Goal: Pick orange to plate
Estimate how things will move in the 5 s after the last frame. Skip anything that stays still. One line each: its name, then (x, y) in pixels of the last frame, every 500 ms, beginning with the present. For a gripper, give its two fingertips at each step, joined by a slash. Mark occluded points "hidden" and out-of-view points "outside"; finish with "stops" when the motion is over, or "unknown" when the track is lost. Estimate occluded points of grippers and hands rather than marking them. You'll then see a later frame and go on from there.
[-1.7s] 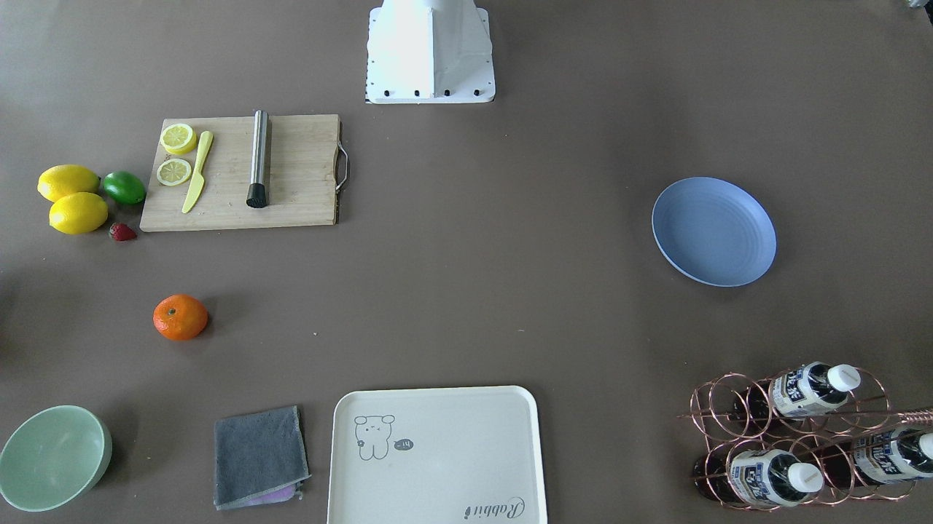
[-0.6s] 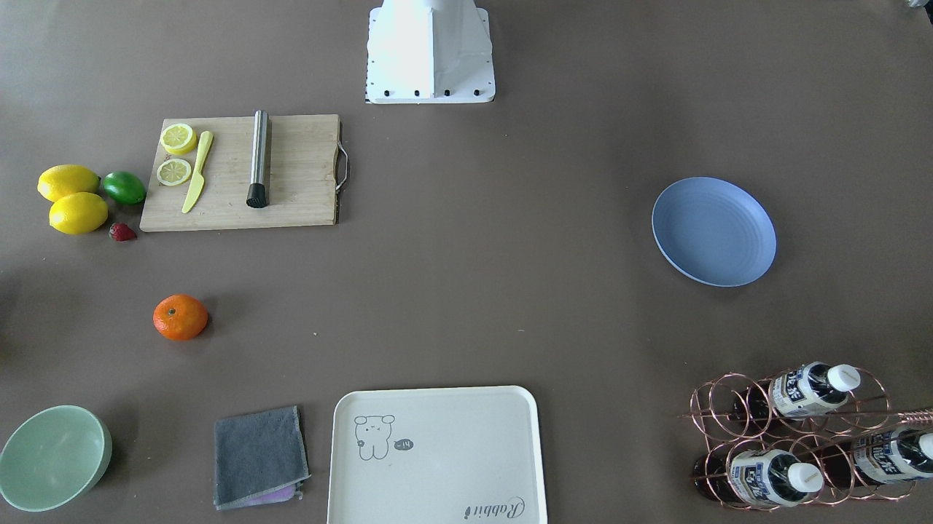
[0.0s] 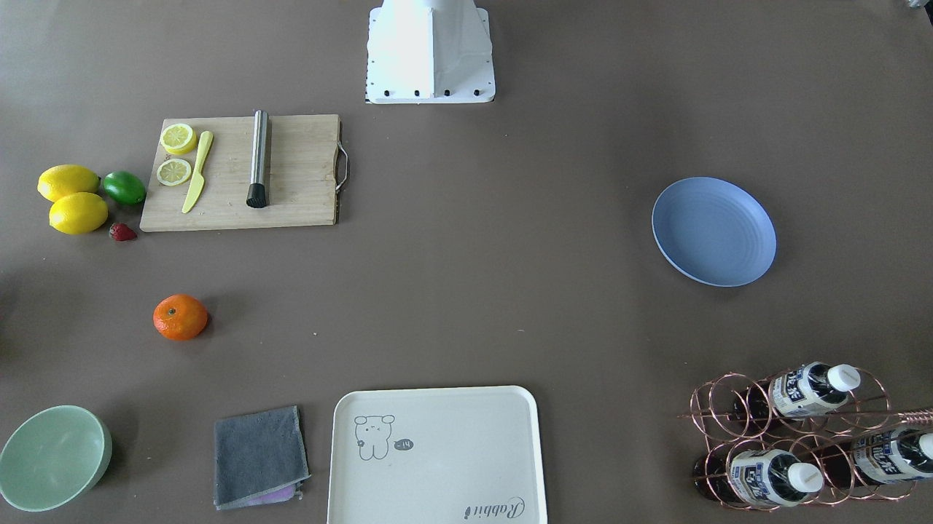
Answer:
blue plate: (714, 231) (714, 231) (714, 231) (714, 231) (714, 231) (714, 231) (714, 231) (713, 231) (708, 232) (651, 237) (594, 242)
robot's left gripper: outside outside outside outside/(931, 182) (890, 208)/(845, 198) (815, 228)/(775, 220) (797, 242)/(760, 236) (785, 242)/(756, 237) (772, 241)/(755, 237) (746, 229)/(745, 229) (680, 235)/(679, 235)
robot's right gripper: outside outside outside outside outside (21, 239)/outside (35, 242)/outside stops

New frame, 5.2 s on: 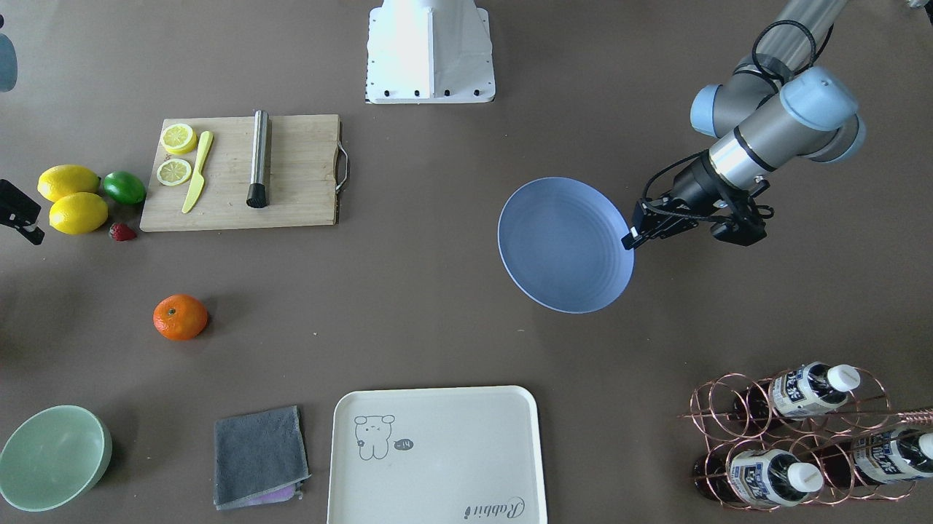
blue plate: (566, 245) (484, 249) (447, 250) stops
orange: (181, 317) (181, 317) (181, 317) (181, 317) (181, 317) (181, 317) (181, 317) (181, 317) (191, 315) (201, 312) (217, 308)
robot's left gripper: (627, 245)/(626, 244) (538, 247)/(537, 247) (509, 242)/(508, 242) (514, 242)/(504, 242) (605, 250)/(561, 250) (805, 249)/(757, 245) outside outside stops
robot's right gripper: (40, 241)/outside (42, 241)/outside (43, 241)/outside (55, 246)/outside (119, 281)/(58, 289) (186, 304)/(129, 310) (208, 315)/(149, 320) (208, 320)/(150, 326) (208, 321)/(150, 326) (212, 318)/(159, 323) (247, 309)/(202, 315)

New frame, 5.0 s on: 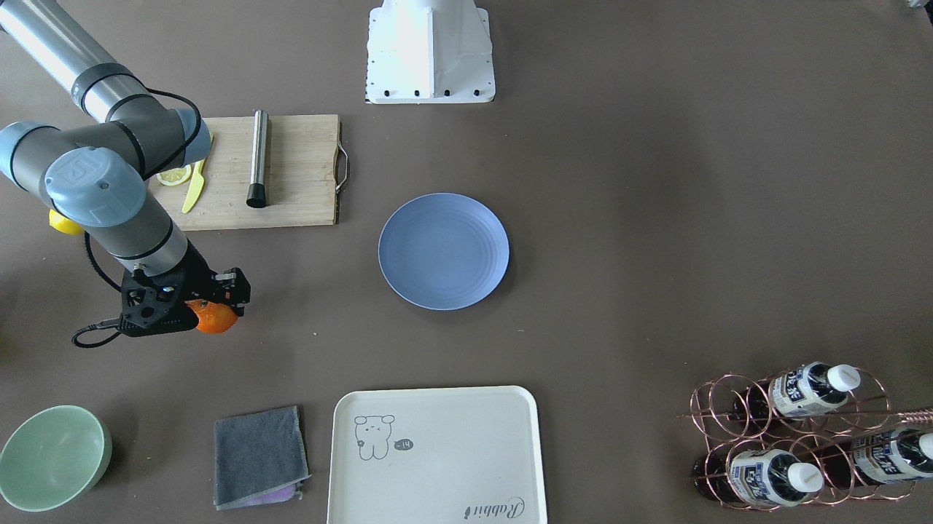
orange: (211, 310) (301, 286) (390, 263) (425, 252) (439, 247) stops
robot's right gripper: (242, 311)/(197, 317) (355, 275)/(309, 272) (443, 262)/(402, 254) (454, 255)/(415, 248) (460, 255)/(421, 249) (473, 250)/(423, 244) (445, 267)/(389, 264) (280, 303)/(216, 309) (4, 293)/outside outside outside

